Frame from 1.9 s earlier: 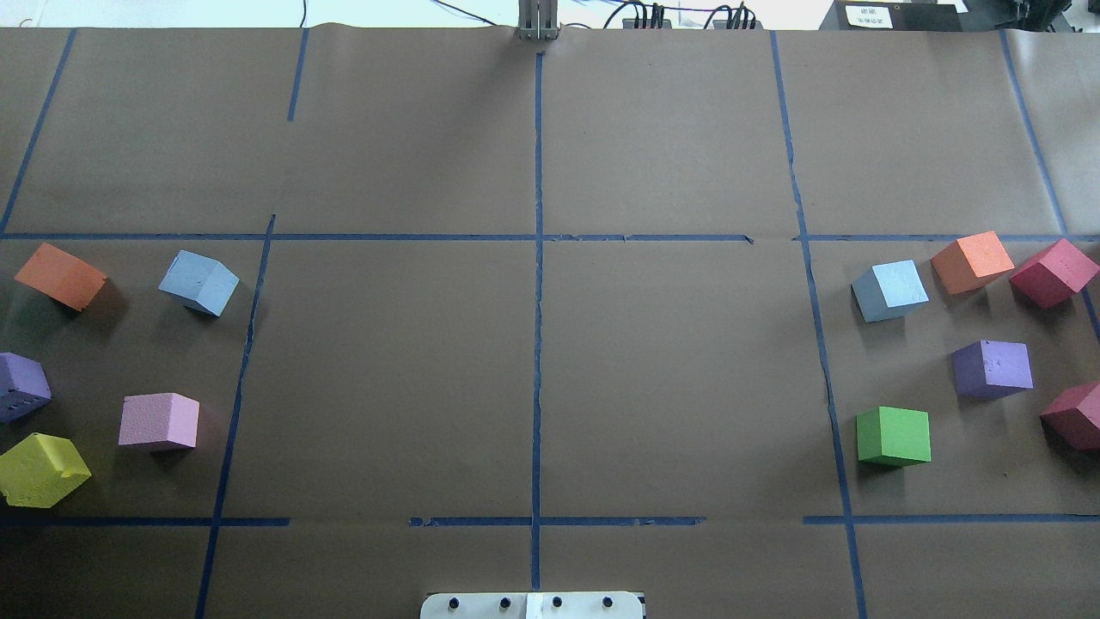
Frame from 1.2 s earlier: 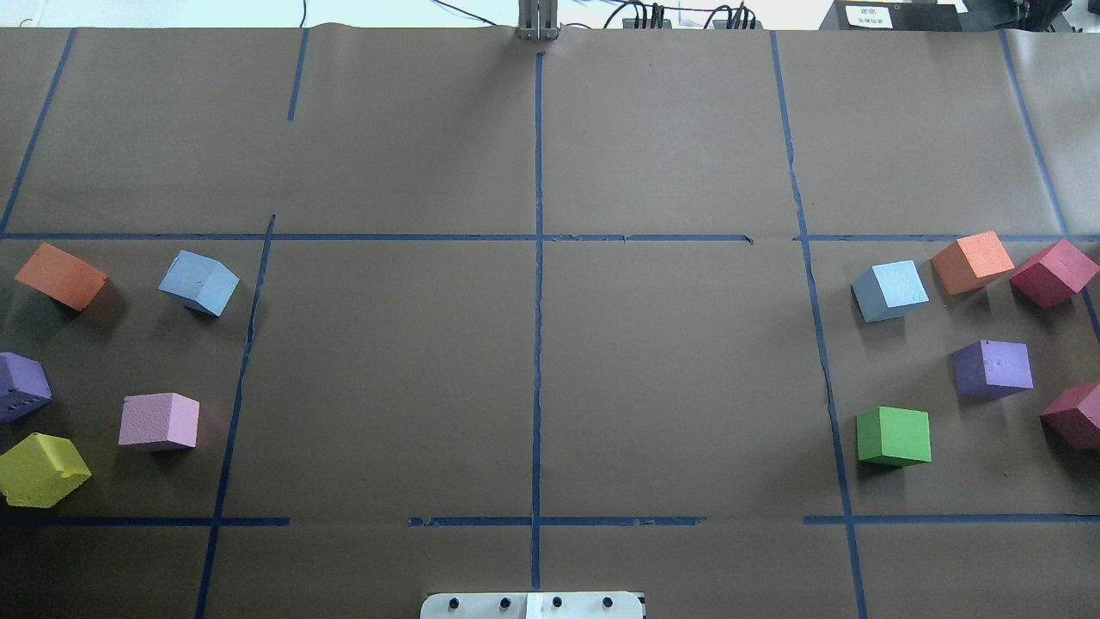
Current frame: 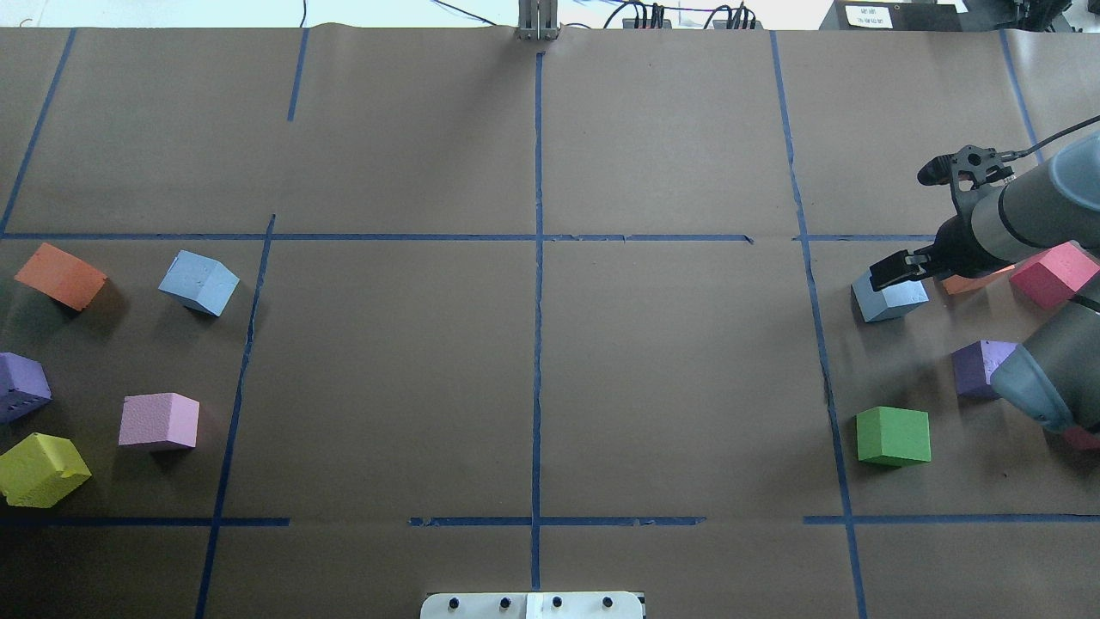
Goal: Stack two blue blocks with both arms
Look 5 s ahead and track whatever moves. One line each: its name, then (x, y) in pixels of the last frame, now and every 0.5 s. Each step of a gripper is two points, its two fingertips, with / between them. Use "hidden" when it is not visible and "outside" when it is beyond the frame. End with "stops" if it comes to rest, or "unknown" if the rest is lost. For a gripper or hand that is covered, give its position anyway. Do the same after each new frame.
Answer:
light blue block: (889, 291) (889, 291) (880, 285) (779, 275) (595, 276) (538, 287) stops
robot's right gripper: (873, 283)/(933, 273) (871, 302)/(929, 291) (860, 307)/(906, 298) (768, 276)/(805, 272) (574, 279)/(611, 283) (517, 295)/(555, 299) (497, 289)/(560, 295) (528, 230)/(598, 236) (730, 199)/(801, 186) (1008, 232)/(1070, 203) outside

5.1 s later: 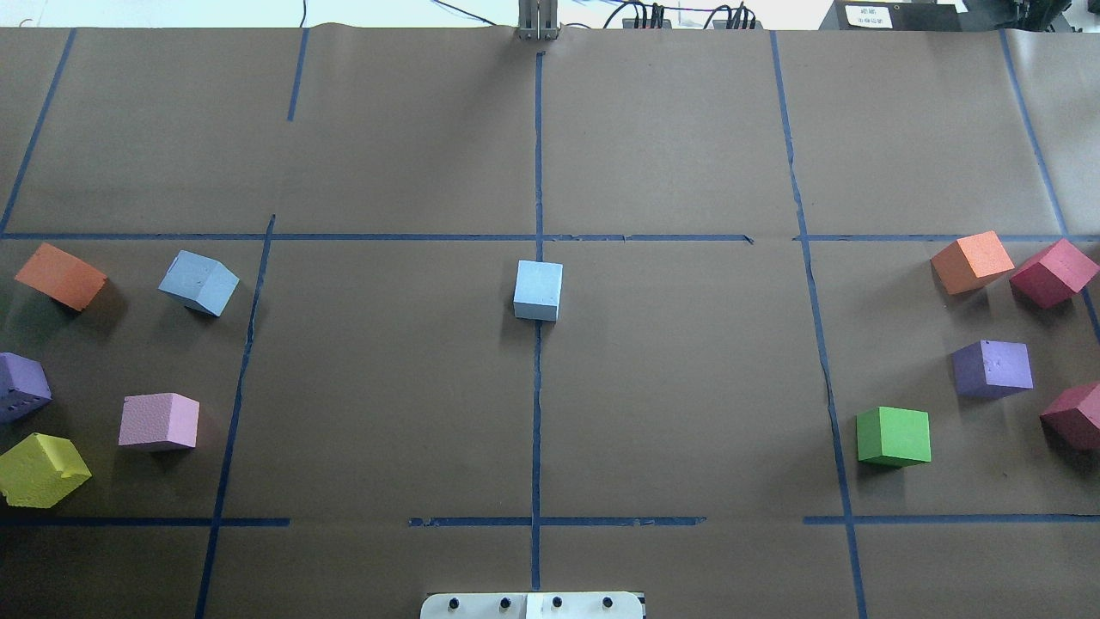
light blue block: (199, 282) (199, 282) (199, 282) (199, 282) (199, 282) (201, 282) (233, 262) (327, 233) (464, 242) (526, 267) (538, 275)
robot's left gripper: outside outside (56, 256)/(111, 275) (142, 270)/(197, 289) (166, 279)/(220, 298) (178, 282)/(227, 299) (211, 271)/(241, 282) (310, 232)/(346, 238) (459, 243)/(496, 246) (509, 271)/(546, 275) (521, 279)/(558, 284)

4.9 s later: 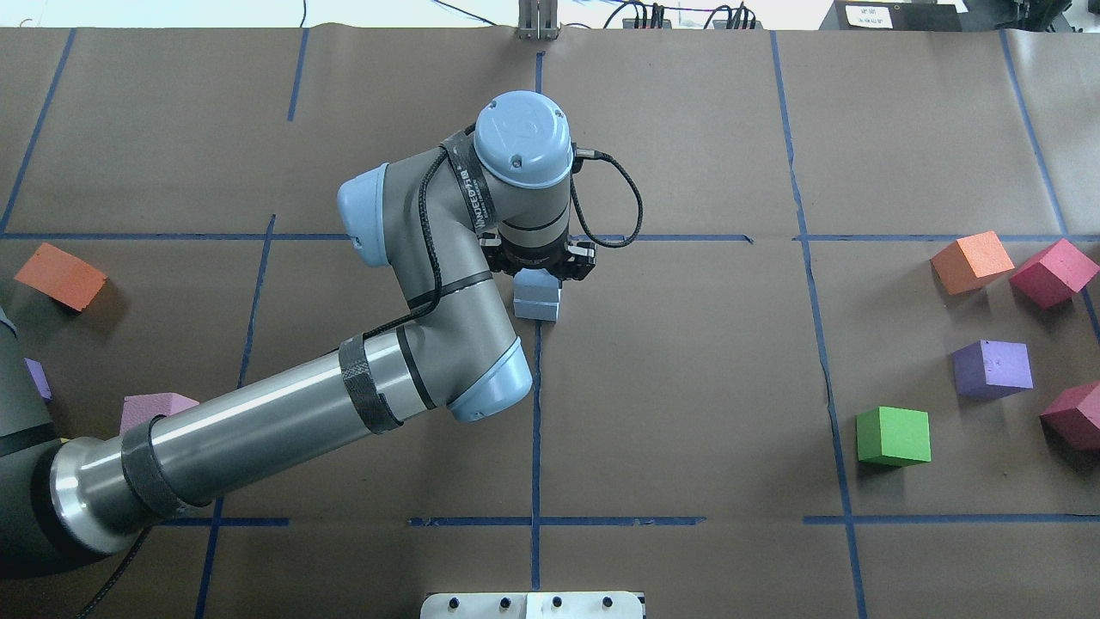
robot's left gripper: (519, 277)/(556, 281) (515, 281)/(563, 286) (499, 264)/(565, 271) (406, 233)/(475, 245) (144, 195)/(209, 216) outside outside outside stops

